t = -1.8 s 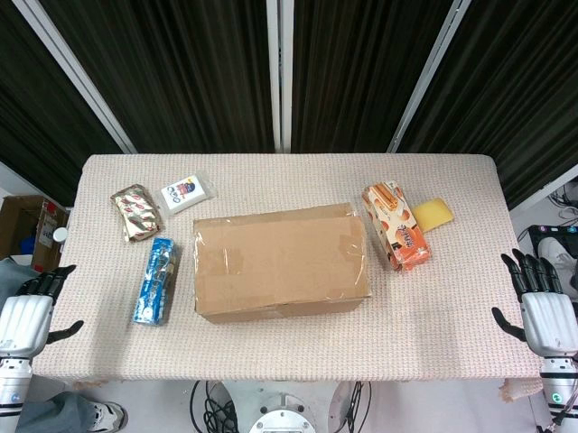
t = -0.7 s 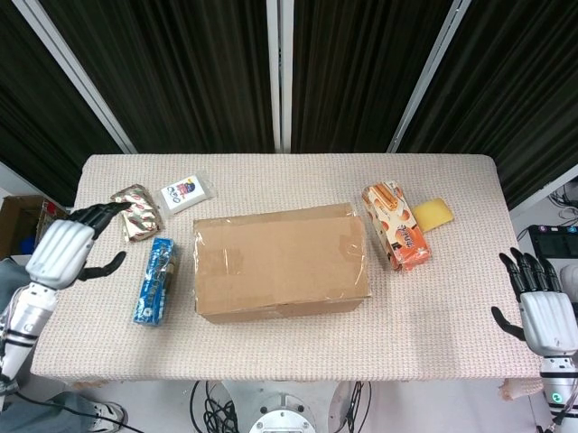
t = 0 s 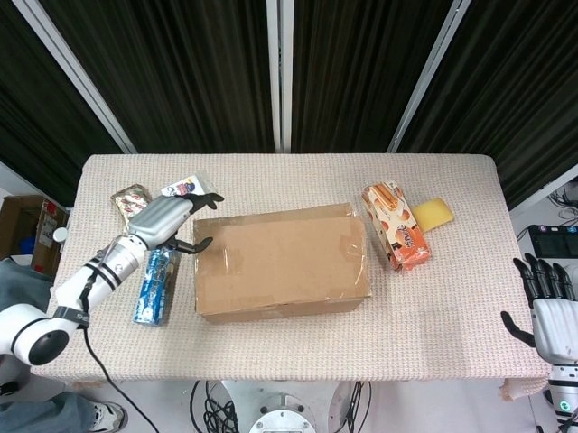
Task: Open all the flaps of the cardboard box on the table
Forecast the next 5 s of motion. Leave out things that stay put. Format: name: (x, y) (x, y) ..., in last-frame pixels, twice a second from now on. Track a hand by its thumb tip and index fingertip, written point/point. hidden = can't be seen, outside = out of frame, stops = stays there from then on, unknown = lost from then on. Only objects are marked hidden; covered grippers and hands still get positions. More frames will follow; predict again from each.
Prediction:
brown cardboard box: (282, 263) (282, 263) (282, 263) (283, 270) (283, 279) (283, 279) (283, 279) (283, 279) (282, 276) (281, 261) (282, 272)
left robot hand: (211, 239)/(223, 198) (220, 253)/(236, 210) (219, 278)/(242, 231) (194, 298)/(224, 246) (149, 266)/(173, 216) (83, 275)/(76, 222) (63, 281)/(50, 225) (59, 283)/(46, 227) (59, 285)/(49, 231) (60, 288)/(51, 235) (64, 292)/(58, 238)
right robot hand: (503, 312)/(515, 259) (504, 309)/(516, 257) (501, 307)/(512, 255) (495, 302)/(505, 249) (475, 285)/(480, 230) (390, 290)/(365, 235) (340, 283)/(307, 238) (327, 273)/(291, 228) (314, 230)/(279, 179) (312, 187)/(286, 135) (298, 185)/(273, 145)

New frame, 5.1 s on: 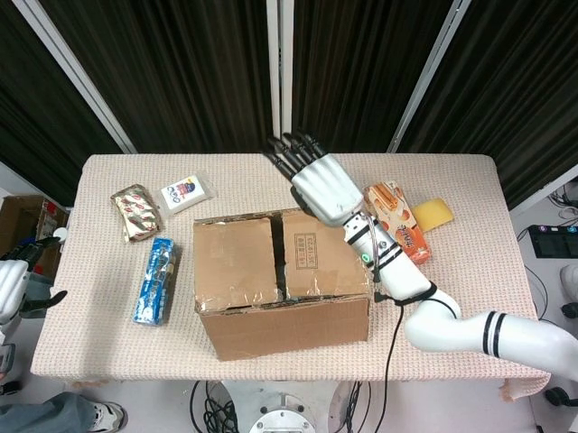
brown cardboard box: (283, 279) (283, 279) (283, 279) (283, 279) (295, 279) (297, 277) (305, 274) stops
left robot hand: (66, 292)/(60, 239) (70, 294)/(65, 241) (68, 295)/(62, 242) (66, 296)/(60, 243) (71, 296)/(66, 244) (82, 295)/(79, 243) (93, 295)/(92, 243) (121, 281)/(129, 232) (184, 270)/(207, 236) (258, 272)/(285, 257) (284, 272)/(306, 266)
right robot hand: (293, 189)/(266, 152) (290, 257)/(265, 241) (283, 262)/(264, 253) (289, 265)/(274, 255) (305, 258)/(291, 244) (354, 243)/(339, 233) (406, 233)/(391, 226) (457, 226)/(433, 197) (513, 212)/(479, 162) (547, 202)/(512, 153) (548, 201)/(515, 152)

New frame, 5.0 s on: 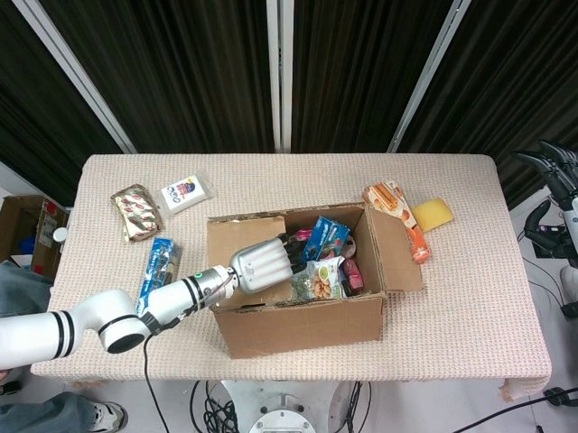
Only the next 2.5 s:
brown cardboard box: (308, 276) (290, 278) (290, 277) (285, 277) (273, 277) (272, 277)
left robot hand: (284, 272)/(306, 266) (269, 267)/(287, 253) (239, 246)/(253, 235) (184, 244)/(201, 226) (116, 249)/(140, 219) (67, 274)/(74, 225)
right robot hand: (548, 201)/(515, 152) (542, 201)/(512, 152) (535, 203)/(501, 155) (526, 206)/(492, 157) (516, 207)/(481, 159) (511, 231)/(491, 184)

